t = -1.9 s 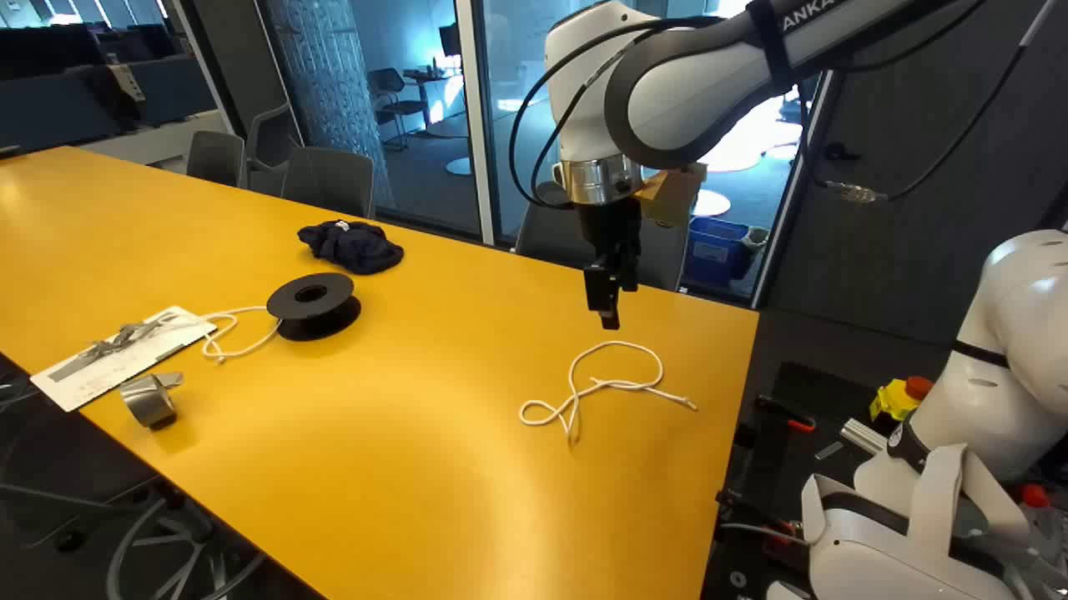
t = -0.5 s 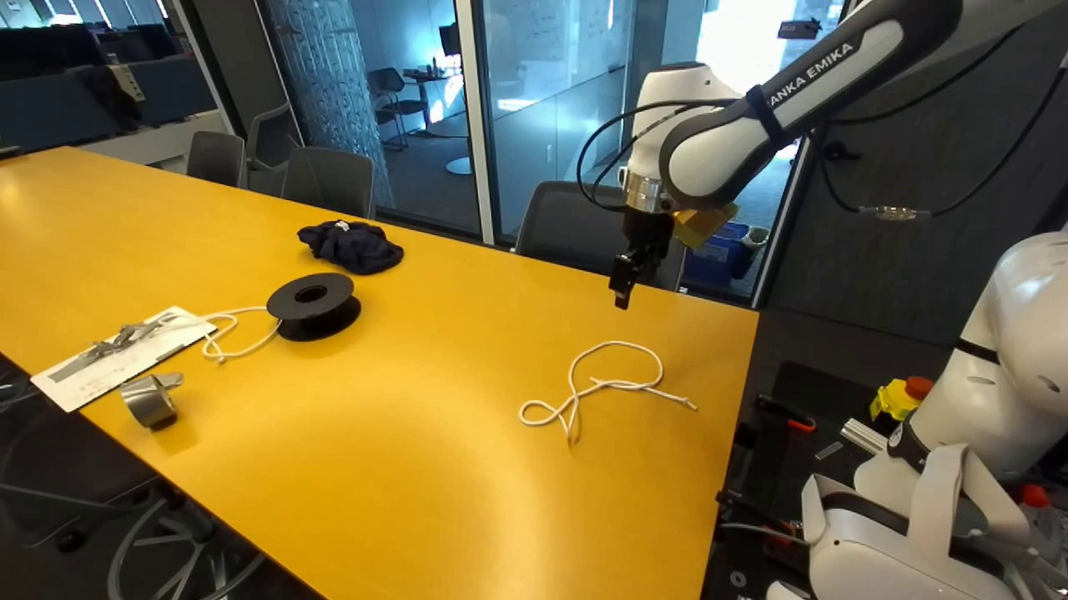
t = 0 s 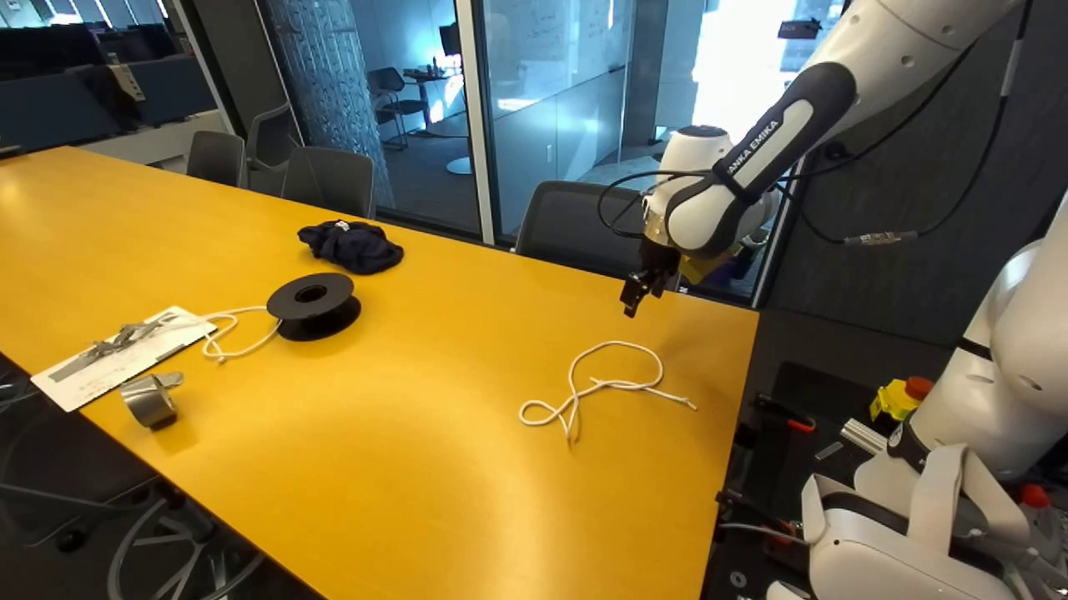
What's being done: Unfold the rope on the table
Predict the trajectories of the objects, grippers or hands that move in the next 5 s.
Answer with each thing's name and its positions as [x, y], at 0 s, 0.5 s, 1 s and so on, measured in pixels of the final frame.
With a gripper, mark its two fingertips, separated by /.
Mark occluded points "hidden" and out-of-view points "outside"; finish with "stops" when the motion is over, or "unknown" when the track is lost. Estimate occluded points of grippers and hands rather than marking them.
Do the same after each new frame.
white rope: [597, 388] [597, 388] [597, 388] [597, 388] [597, 388] [598, 388] [599, 385] [594, 387] [589, 388] [581, 410] [584, 445]
gripper: [654, 296]/[630, 315] [660, 315]/[636, 334] [655, 325]/[630, 344] [654, 331]/[630, 350] [654, 333]/[630, 352] [644, 338]/[632, 346] [639, 343]/[636, 345] [629, 335]/[627, 336] [595, 332]/[593, 333] [577, 359]/[575, 362] [594, 397]/[593, 401]

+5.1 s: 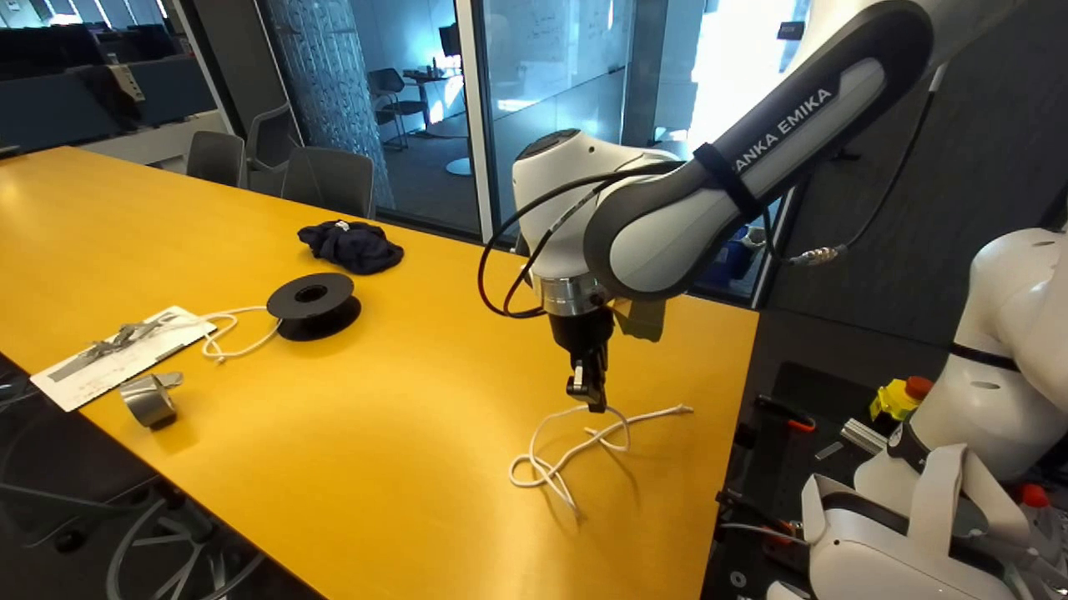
white rope: [584, 450] [606, 496] [637, 543] [602, 466] [566, 389] [547, 358] [536, 347] [538, 374] [542, 390] [550, 403] [561, 418]
gripper: [598, 404]/[597, 408] [650, 474]/[650, 479] [691, 497]/[692, 502] [614, 403]/[613, 406] [545, 274]/[543, 276] [511, 195]/[508, 195] [505, 247]/[502, 248] [528, 316]/[526, 319] [550, 356]/[549, 359] [576, 414]/[575, 419] [582, 450]/[581, 456]

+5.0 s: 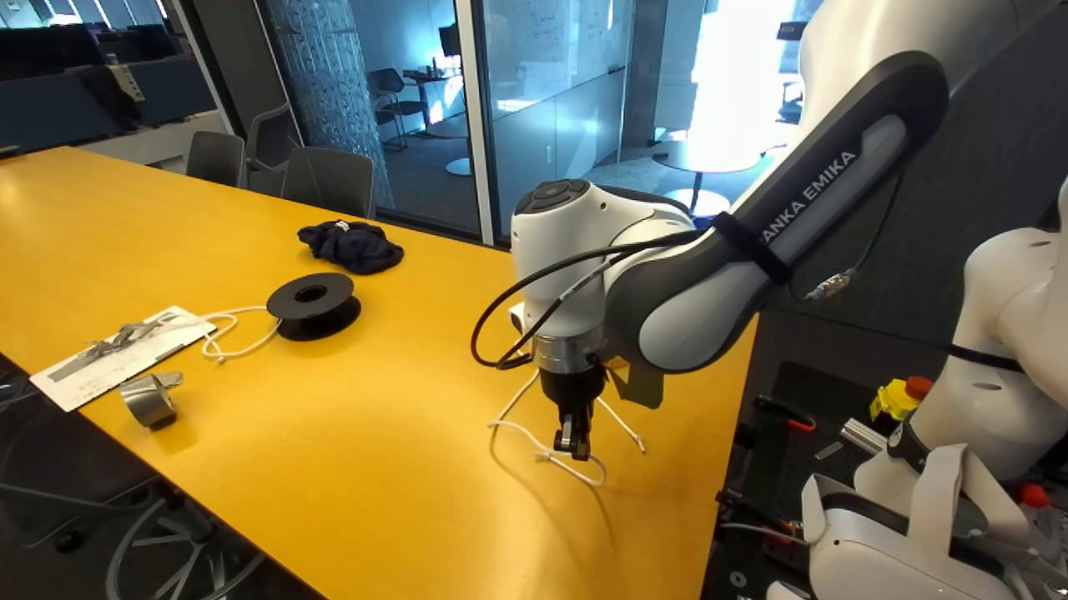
white rope: [561, 418] [557, 450] [557, 450] [557, 450] [557, 450] [557, 450] [557, 450] [557, 450] [557, 450] [558, 449] [561, 441]
gripper: [582, 450]/[581, 456] [587, 445]/[580, 478] [574, 407]/[558, 453] [571, 355]/[553, 389] [559, 342]/[537, 370] [558, 351]/[537, 377] [562, 349]/[543, 374] [564, 349]/[548, 372] [559, 362]/[553, 371] [555, 366]/[554, 367] [556, 324]/[555, 324]

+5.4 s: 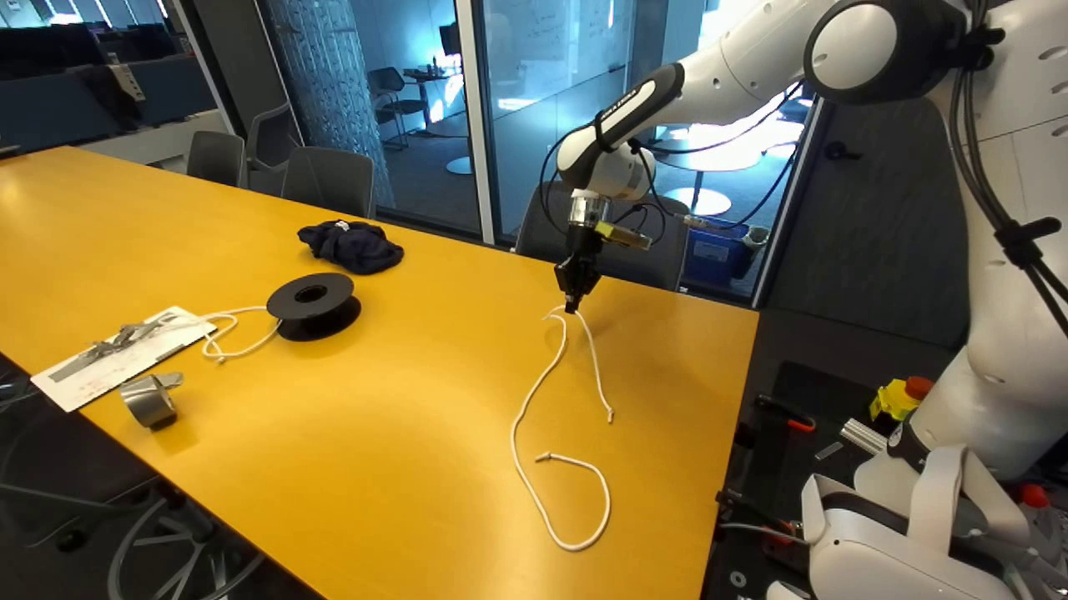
gripper: [574, 314]/[572, 314] [589, 326]/[588, 325] [588, 322]/[587, 321] [587, 318]/[586, 317] [591, 318]/[590, 317] [600, 325]/[599, 324] [603, 316]/[602, 314] [610, 315]/[606, 311] [623, 313]/[603, 297] [622, 307]/[594, 289] [618, 301]/[586, 295]

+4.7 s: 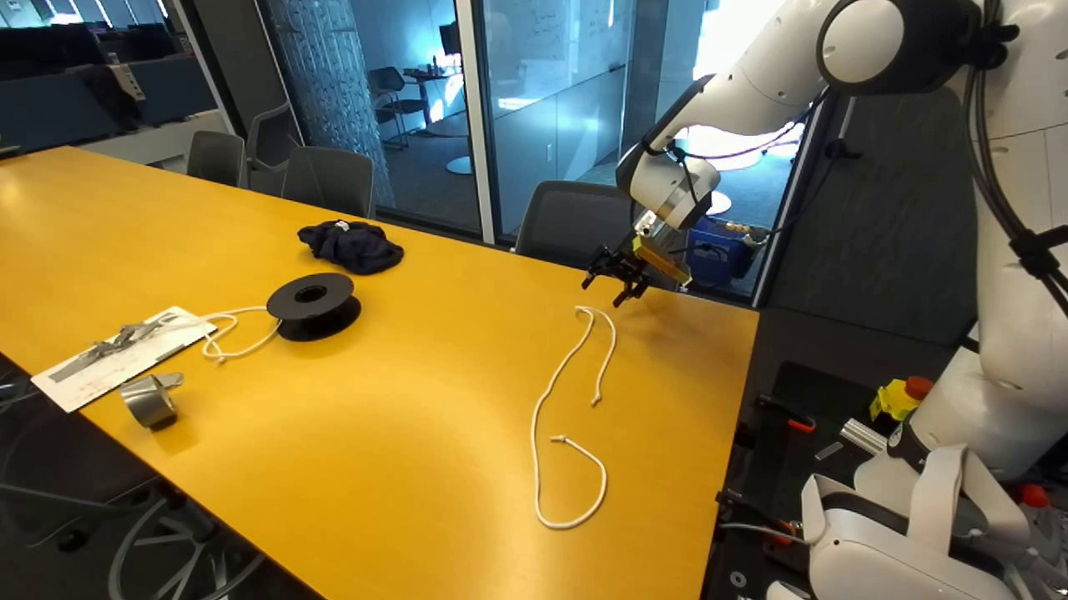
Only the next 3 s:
gripper: [615, 306]/[586, 290] [630, 295]/[598, 295] [664, 268]/[638, 284] [695, 220]/[666, 239] [732, 205]/[702, 221] [738, 217]/[708, 233] [738, 217]/[708, 233]

